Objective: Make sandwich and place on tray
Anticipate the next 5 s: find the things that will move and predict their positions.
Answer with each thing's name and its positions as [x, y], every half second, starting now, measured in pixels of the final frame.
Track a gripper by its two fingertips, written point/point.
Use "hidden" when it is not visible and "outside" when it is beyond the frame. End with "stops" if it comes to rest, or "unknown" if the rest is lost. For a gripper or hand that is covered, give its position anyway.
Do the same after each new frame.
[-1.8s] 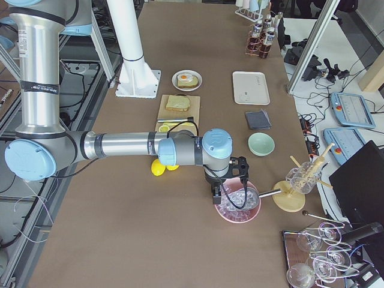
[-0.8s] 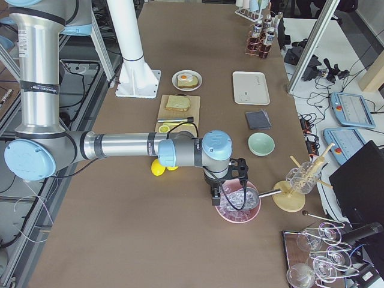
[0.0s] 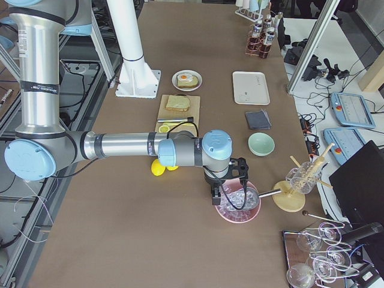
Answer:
robot's left gripper: outside outside outside outside outside outside outside outside outside outside outside/[226, 3]
robot's right gripper: [214, 179]/[215, 200] [214, 178]/[216, 200] [215, 178]/[216, 200] [215, 178]/[217, 200] [216, 178]/[217, 200] [216, 178]/[217, 200] [216, 179]/[217, 200] [217, 178]/[218, 200] [217, 177]/[219, 198] [223, 169]/[226, 190] [228, 150]/[234, 169]

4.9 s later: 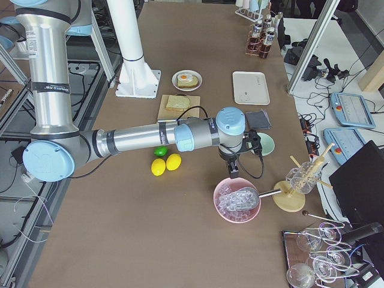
plain bread slice: [178, 103] [178, 103] [178, 103] [178, 103] [178, 103] [178, 103] [178, 103] [178, 103] [178, 102] [182, 96] [185, 88]
robot's left gripper: outside [228, 11]/[226, 13] [226, 26]/[226, 28] [219, 32]/[220, 33] [218, 33]/[220, 34] stops
robot's right gripper: [226, 155]/[232, 175] [231, 138]/[236, 157] [224, 115]/[224, 132] [202, 95]/[199, 110] [184, 92]/[182, 106] [178, 96]/[177, 109] [177, 99]/[176, 112] [177, 105]/[176, 113] [178, 108]/[178, 110] [180, 105]/[180, 106] [182, 96]/[182, 96]

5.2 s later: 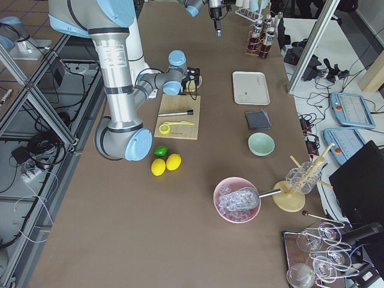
plain bread slice: [186, 86] [187, 81] [188, 77] stops
robot's left gripper: [217, 35]/[218, 37] [216, 38]/[218, 39] [216, 39]/[217, 41] [216, 39]/[217, 41] [214, 41]/[215, 43] [204, 53]/[204, 55] [191, 65]/[191, 66] [185, 70]/[185, 71] [184, 72]/[183, 73] [184, 72]/[184, 72] [186, 71]/[186, 71]
robot's right gripper: [184, 90]/[184, 90] [186, 77]/[186, 78] [188, 78]/[188, 79] [188, 79]/[188, 82] [192, 66]/[191, 78] [199, 57]/[197, 71] [205, 59]/[203, 73] [207, 61]/[204, 75] stops

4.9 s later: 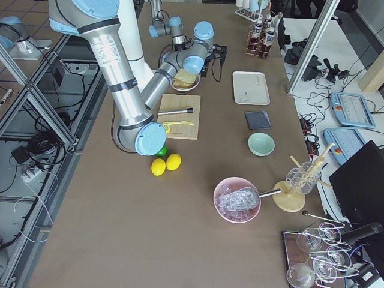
plain bread slice: [185, 76] [199, 75] [215, 74] [237, 76] [259, 78] [257, 80] [255, 82] stops
round white plate: [185, 80] [198, 78] [214, 78] [237, 79] [258, 81] [256, 83] [254, 85] stops
bread slice with fried egg: [184, 81] [198, 80] [213, 79] [236, 81] [257, 82] [256, 85] [254, 87] stops
robot's left gripper: [185, 72]/[185, 72] [192, 69]/[192, 69] [209, 70]/[209, 70] [234, 73]/[235, 73] [246, 74]/[246, 74] [246, 76]/[246, 76] [242, 79]/[242, 79] [240, 75]/[244, 76] [240, 60]/[248, 61] [234, 39]/[240, 41] [234, 21]/[235, 26]
robot's right gripper: [207, 62]/[205, 76] [207, 62]/[205, 77] [207, 62]/[204, 77] [207, 63]/[205, 78] [208, 64]/[205, 79] [209, 66]/[207, 80] [209, 66]/[207, 80] [210, 66]/[207, 80] [214, 64]/[212, 79] [229, 82]/[228, 97] [247, 127]/[250, 144]

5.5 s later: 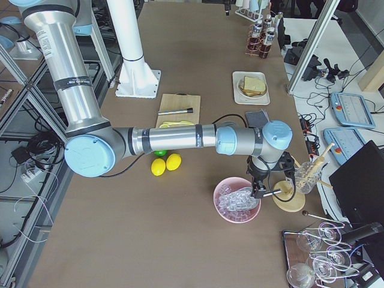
robot's left gripper: [228, 10]/[226, 15] [219, 3]/[217, 8] outside/[211, 3] outside outside outside outside stops
robot's right gripper: [248, 174]/[252, 195] [237, 194]/[239, 217] [235, 195]/[236, 218] [236, 193]/[237, 217] [236, 193]/[237, 217] [236, 192]/[237, 215] stops

